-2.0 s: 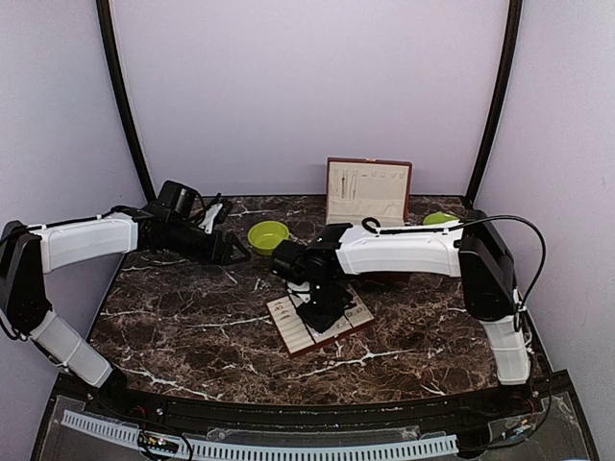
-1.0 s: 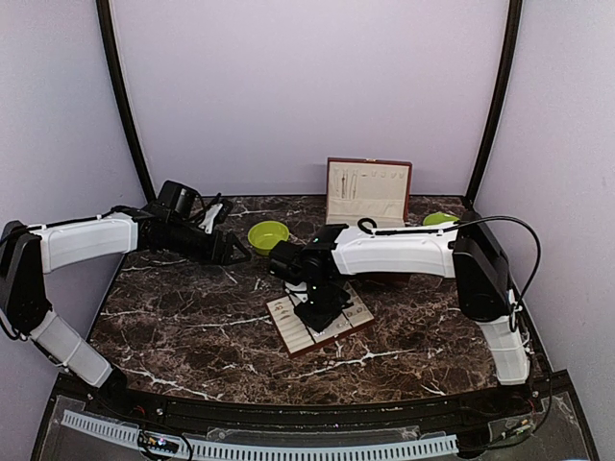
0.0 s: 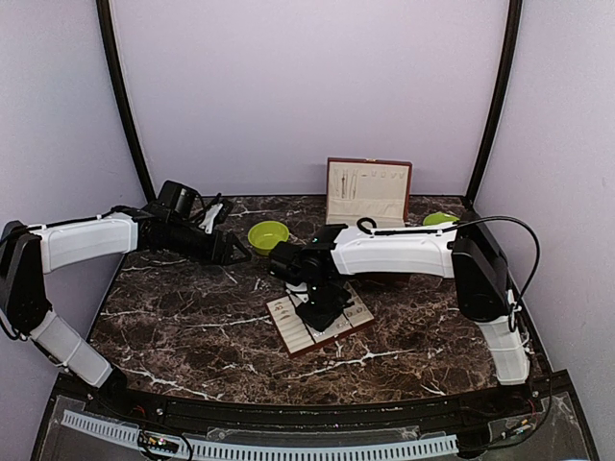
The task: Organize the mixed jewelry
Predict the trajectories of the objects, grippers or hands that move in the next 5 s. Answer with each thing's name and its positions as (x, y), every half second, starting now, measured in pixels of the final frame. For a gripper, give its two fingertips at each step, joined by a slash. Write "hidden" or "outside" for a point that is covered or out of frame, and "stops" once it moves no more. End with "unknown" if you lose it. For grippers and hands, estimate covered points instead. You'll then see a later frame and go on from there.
robot's right gripper: (325, 325)/(326, 323) (323, 325)/(324, 324) (323, 325)/(324, 324) (323, 324)/(325, 323) (320, 326)/(325, 321) (311, 323)/(322, 312) (321, 315)/(331, 309) (316, 321)/(327, 316) (315, 322)/(326, 318) stops

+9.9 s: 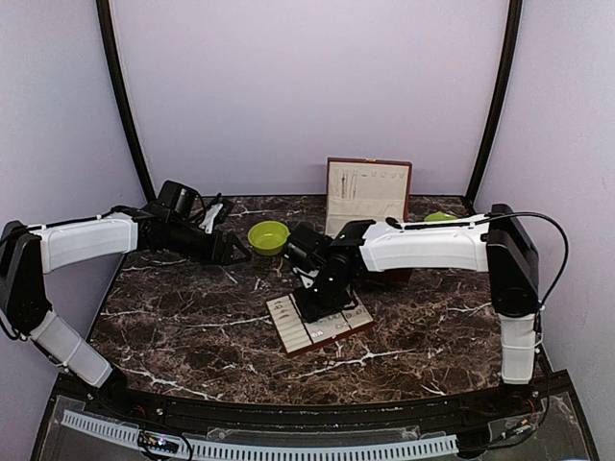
robot's left gripper: (233, 258)/(251, 258) (233, 258)/(251, 258) (234, 259)/(251, 258) (234, 259)/(251, 258) (234, 259)/(251, 258) (229, 254)/(246, 254) (210, 245)/(231, 247) (168, 307)/(188, 300) (158, 338)/(168, 332) (162, 348)/(169, 344) (164, 351)/(168, 348)
robot's right gripper: (304, 320)/(317, 316) (307, 320)/(319, 316) (306, 323)/(319, 319) (306, 325)/(318, 321) (304, 327)/(316, 323) (304, 323)/(318, 318) (317, 286)/(348, 282) (360, 276)/(388, 277) (378, 270)/(404, 273) stops

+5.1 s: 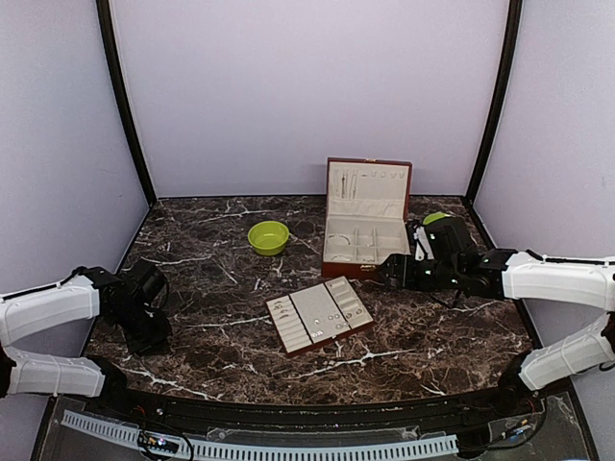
small stud earring: (159, 352) (159, 352) (159, 352) hidden hidden hidden (310, 303) stops
robot's left gripper: (164, 351)/(169, 349) (165, 355)/(170, 353) (166, 356)/(168, 355) (168, 349)/(168, 349) (222, 306)/(222, 306) (279, 290)/(280, 290) (307, 300)/(308, 300) (310, 305)/(311, 305) stops
robot's right gripper: (377, 271)/(402, 275) (378, 275)/(403, 279) (378, 275)/(403, 279) (379, 274)/(403, 278) (380, 272)/(404, 278) (371, 282)/(389, 286) (332, 307)/(346, 307) (317, 310)/(326, 309) (315, 311)/(320, 310) (313, 312)/(317, 311) (314, 309)/(314, 309)

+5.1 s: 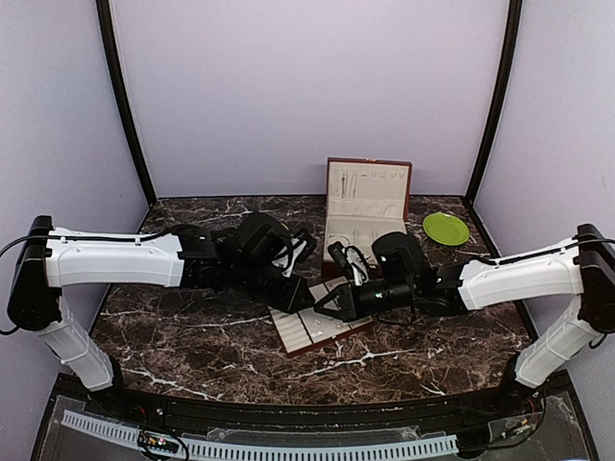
small stud earring: (314, 305) (318, 299) (326, 283) (332, 279) (333, 279) (333, 279) (333, 279) (332, 277) (327, 282) (321, 289) hidden
robot's left gripper: (310, 303)/(314, 304) (300, 293)/(319, 299) (301, 276)/(318, 284) (322, 274)/(333, 279) (325, 277)/(332, 280) (328, 278)/(332, 280) (329, 278)/(331, 279) (328, 277)/(330, 278) (318, 277)/(320, 277) (317, 299)/(320, 298) (309, 320)/(312, 320)
robot's right gripper: (316, 308)/(316, 308) (330, 302)/(330, 302) (337, 285)/(337, 285) (335, 281)/(335, 281) (336, 280)/(336, 280) (334, 282)/(334, 282) (333, 283)/(333, 283) (334, 281)/(334, 281) (347, 276)/(347, 276) (363, 288)/(371, 290) (381, 290)/(393, 293)

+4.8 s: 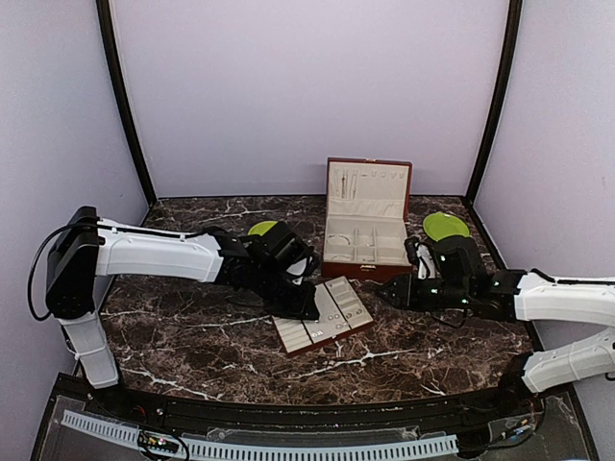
robot's right gripper: (377, 292)/(389, 295) (384, 293)/(397, 296) (384, 293)/(396, 297) (385, 296)/(397, 299) (385, 297)/(397, 300) stops

